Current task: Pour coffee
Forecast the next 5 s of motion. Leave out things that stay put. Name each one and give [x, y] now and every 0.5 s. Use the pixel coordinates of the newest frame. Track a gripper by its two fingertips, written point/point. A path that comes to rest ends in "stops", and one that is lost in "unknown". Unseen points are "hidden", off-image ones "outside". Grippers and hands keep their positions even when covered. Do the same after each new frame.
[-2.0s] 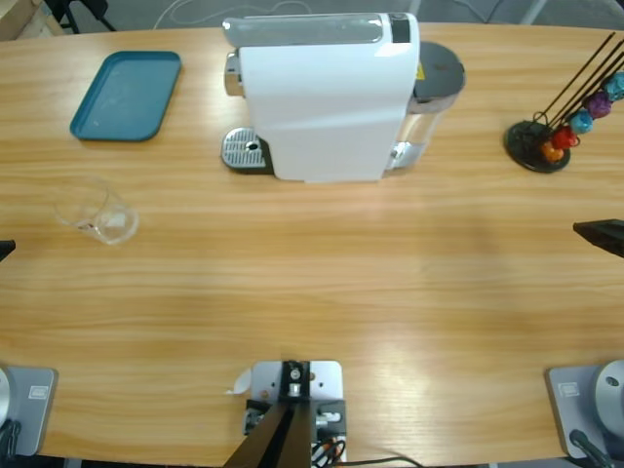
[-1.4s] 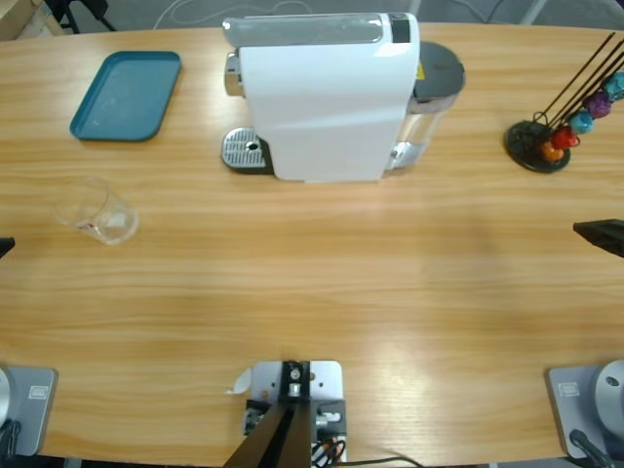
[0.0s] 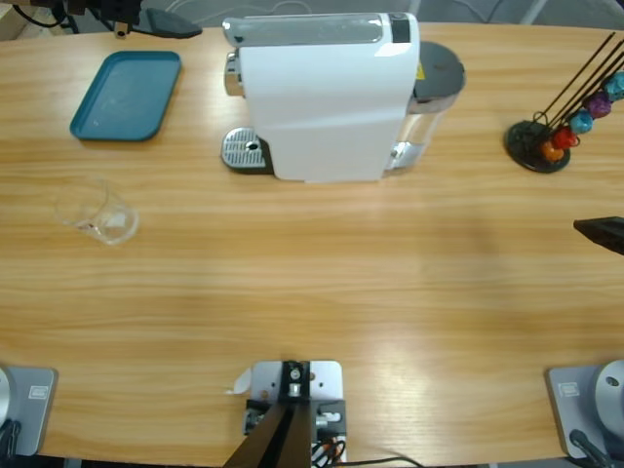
silver coffee machine lid: [302, 30] [302, 30] [302, 30] [303, 28] [342, 16] [373, 7] stops
robot's left gripper: [169, 7]/outside [196, 25]/[203, 3] [203, 9]/[203, 9] outside outside outside/[133, 53] [37, 102]/[76, 168] [48, 103]/[87, 167] [56, 105]/[95, 168] [56, 105]/[95, 168] [67, 109]/[106, 173]
robot's right gripper: [592, 215]/outside [591, 215]/outside [591, 217]/outside [591, 216]/outside [614, 177]/outside outside [595, 103]/outside [603, 94]/outside [614, 91]/[622, 92] [620, 90]/[620, 90] outside

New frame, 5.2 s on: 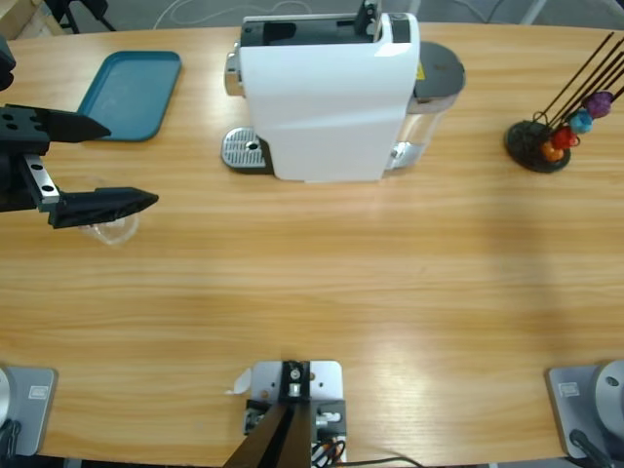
blue coffee capsule: hidden [444, 62] [306, 51] [240, 18] [264, 11] hidden hidden hidden hidden hidden hidden
silver coffee machine lid: [373, 7] [373, 7] hidden [373, 7] [373, 7] hidden hidden hidden [371, 7] [355, 6] [318, 15]
robot's left gripper: [72, 114]/[110, 179] [44, 127]/[80, 198] outside outside outside outside outside outside outside outside outside
robot's right gripper: outside [550, 43]/[550, 43] [274, 9]/[274, 9] outside [277, 1]/[277, 1] [264, 57]/outside [262, 8]/[262, 8] [399, 71]/[399, 71] outside outside outside

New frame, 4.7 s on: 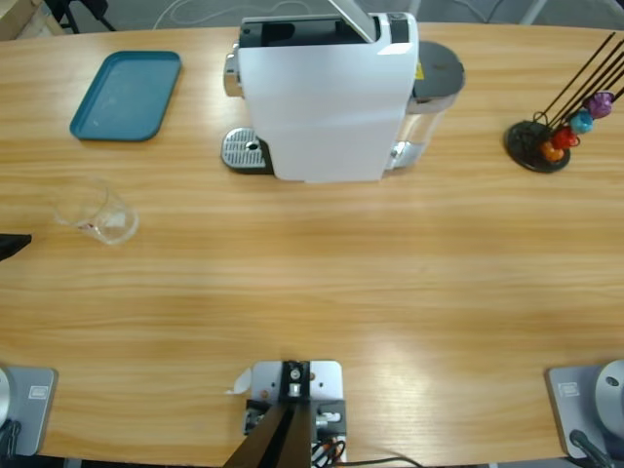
silver coffee machine lid: [344, 6] [300, 21] [302, 30] stops
robot's left gripper: outside outside outside outside outside/[55, 219] [17, 199]/[84, 200] [33, 205]/[99, 201] [39, 205]/[105, 203] [47, 214]/[110, 209] [57, 209]/[114, 204] [75, 210]/[104, 208]
robot's right gripper: outside [234, 17]/[234, 17] [195, 49]/[272, 36] [378, 128]/[448, 77] [459, 203]/[517, 147] [465, 200]/[526, 145] [471, 202]/[533, 148] [467, 203]/[529, 149] [467, 204]/[529, 150] [468, 209]/[529, 154] [460, 201]/[522, 146]

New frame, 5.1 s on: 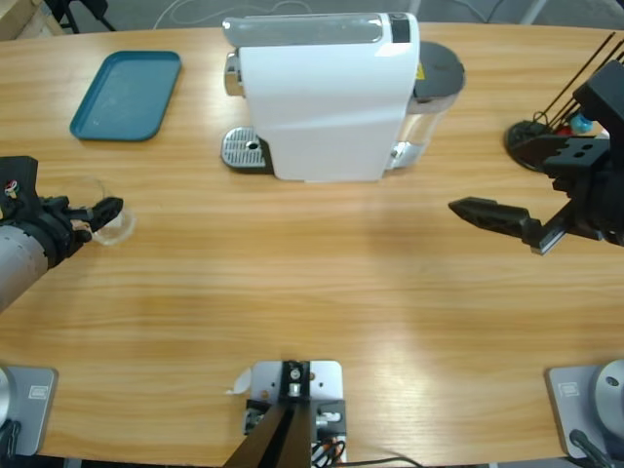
clear glass cup: [96, 211] [102, 194] [117, 159] [173, 128] [223, 114] [232, 129] [231, 128] [232, 129] stops
robot's left gripper: [78, 210]/[102, 208] [93, 192]/[93, 192] [94, 143]/[94, 143] [154, 113]/[154, 113] [213, 98]/[213, 98] [219, 114]/[219, 114] [219, 111]/[219, 111] [217, 84]/[228, 139] [214, 87]/[226, 140] [134, 101]/[159, 155] [41, 122]/[84, 155]
robot's right gripper: [459, 201]/[521, 147] [457, 200]/[519, 144] [471, 207]/[531, 149] [473, 210]/[532, 151] [465, 204]/[525, 146] [465, 212]/[524, 155] [465, 213]/[523, 156] [462, 208]/[521, 152] [466, 214]/[524, 156] [575, 68]/[575, 68] outside

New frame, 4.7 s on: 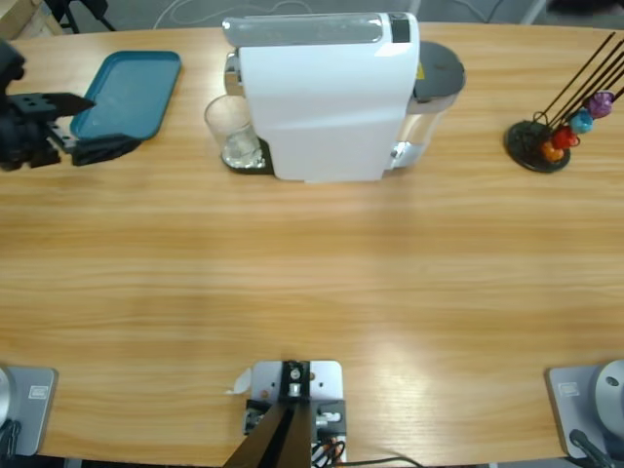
robot's left gripper: [73, 94]/[114, 133] [41, 117]/[85, 151] [72, 110]/[113, 147] [75, 108]/[117, 144] [76, 108]/[117, 144] [78, 109]/[119, 145] [78, 109]/[119, 145] [82, 111]/[122, 148] [82, 111]/[123, 148] [80, 109]/[121, 147] [73, 104]/[108, 140]
robot's right gripper: outside outside outside outside outside [392, 4]/[392, 4] [390, 10]/[390, 10] outside outside [443, 10]/outside [483, 193]/[535, 144]

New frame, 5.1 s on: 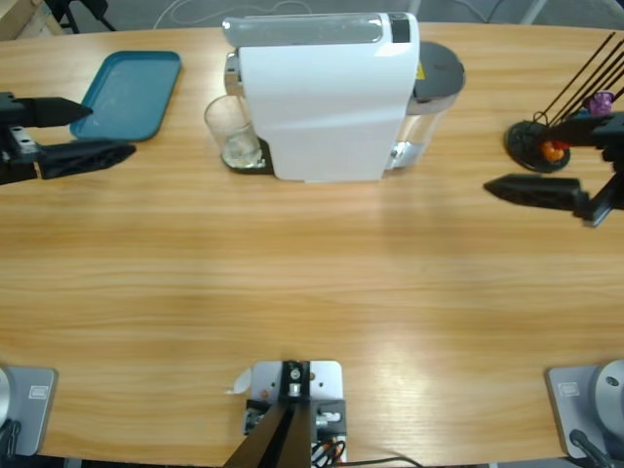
robot's left gripper: [60, 99]/[94, 135] [26, 146]/[53, 186] [26, 133]/[54, 188] [57, 129]/[85, 182] [59, 132]/[88, 184] [57, 137]/[86, 187] [54, 135]/[84, 184] [53, 135]/[84, 183] [55, 139]/[85, 187] [54, 137]/[85, 185] [35, 122]/[64, 180]
robot's right gripper: [493, 180]/[549, 130] [510, 158]/[571, 102] [509, 167]/[569, 116] [513, 167]/[574, 116] [518, 171]/[580, 121] [524, 174]/[587, 125] [513, 151]/[577, 115] [550, 168]/[608, 117] [539, 188]/[589, 133] [535, 189]/[586, 137] [516, 199]/[566, 148]

